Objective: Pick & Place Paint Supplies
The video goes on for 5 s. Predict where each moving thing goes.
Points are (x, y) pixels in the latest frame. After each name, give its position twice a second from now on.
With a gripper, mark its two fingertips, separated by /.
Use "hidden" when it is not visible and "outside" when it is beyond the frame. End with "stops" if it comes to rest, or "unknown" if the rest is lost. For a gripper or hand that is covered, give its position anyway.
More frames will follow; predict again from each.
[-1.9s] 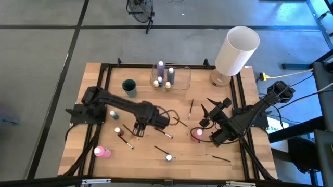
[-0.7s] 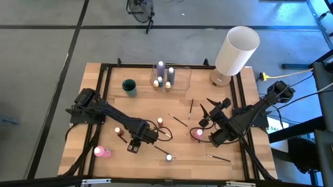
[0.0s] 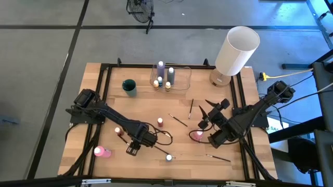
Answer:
robot's left gripper: (141, 140)/(138, 146) (139, 140)/(136, 146) (140, 136)/(137, 142) (142, 136)/(140, 143) (141, 136)/(137, 142) (139, 137)/(136, 142) (140, 137)/(136, 142) (140, 138)/(137, 144) (140, 139)/(138, 143) (138, 140)/(138, 140) (140, 139)/(140, 139)
robot's right gripper: (199, 106)/(205, 100) (198, 107)/(204, 101) (197, 113)/(202, 107) (195, 120)/(199, 113) (193, 124)/(197, 117) (193, 126)/(197, 119) stops

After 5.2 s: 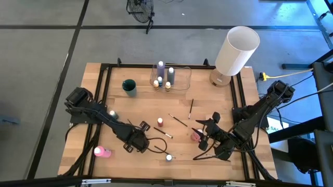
black-handled paintbrush: (135, 128) (141, 121) (144, 112) (137, 101) (129, 89) (126, 84) (126, 83) (125, 84) (126, 85) stops
robot's left gripper: (143, 137)/(143, 137) (149, 129)/(149, 129) (149, 115)/(149, 115) (134, 88)/(134, 88) (128, 83)/(128, 83) (127, 79)/(127, 79) (124, 79)/(124, 79) (124, 79)/(124, 79) (125, 80)/(125, 80) (125, 80)/(126, 81) (128, 83)/(129, 84)
robot's right gripper: (192, 128)/(196, 121) (192, 128)/(196, 121) (192, 129)/(195, 121) (192, 131)/(195, 123) (190, 134)/(193, 127) (190, 140)/(192, 132) (191, 144)/(193, 136) stops

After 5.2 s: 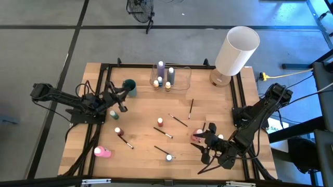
robot's left gripper: (130, 87)/(131, 88) (131, 88)/(133, 94) (134, 82)/(136, 88) (120, 87)/(120, 93) (117, 86)/(117, 94) (115, 94)/(115, 105) (110, 103)/(114, 111) (110, 107)/(114, 116) stops
robot's right gripper: (191, 143)/(193, 135) (191, 143)/(193, 135) (191, 136)/(194, 128) (187, 113)/(192, 107) (184, 96)/(189, 91) (184, 94)/(188, 89) stops

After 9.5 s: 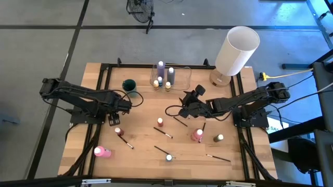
robot's left gripper: (113, 110)/(114, 117) (113, 110)/(114, 117) (113, 110)/(114, 117) (113, 110)/(115, 117) (113, 110)/(115, 116) (113, 110)/(115, 117) (113, 111)/(114, 116) (113, 112)/(114, 115) (111, 113)/(112, 117) (114, 108)/(115, 112) (117, 103)/(118, 107)
robot's right gripper: (180, 98)/(184, 92) (180, 98)/(184, 92) (180, 98)/(184, 92) (179, 99)/(183, 92) (179, 99)/(183, 92) (179, 99)/(183, 93) (179, 100)/(183, 93) (179, 100)/(183, 94) (179, 101)/(182, 94) (175, 105)/(178, 98) (172, 111)/(174, 103)

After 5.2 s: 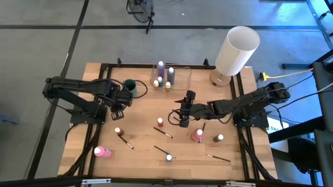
teal paint bottle with white cap: hidden hidden hidden hidden (160, 108) (163, 109) (165, 109) (165, 109) (165, 110) (164, 107) (166, 104)
robot's left gripper: (117, 103)/(118, 107) (122, 105)/(123, 109) (138, 99)/(138, 103) (149, 104)/(149, 108) (155, 104)/(155, 109) (159, 106)/(158, 111) (161, 106)/(160, 111) (161, 107)/(160, 111) (161, 107)/(160, 112) (160, 102)/(160, 108) (148, 98)/(148, 104)
robot's right gripper: (173, 110)/(175, 102) (172, 109)/(176, 99) (169, 109)/(172, 98) (166, 112)/(168, 101) (164, 114)/(166, 102) (162, 116)/(164, 104) (162, 115)/(164, 104) (163, 114)/(164, 105) (163, 112)/(164, 107) (164, 110)/(165, 105) (165, 107)/(166, 102)

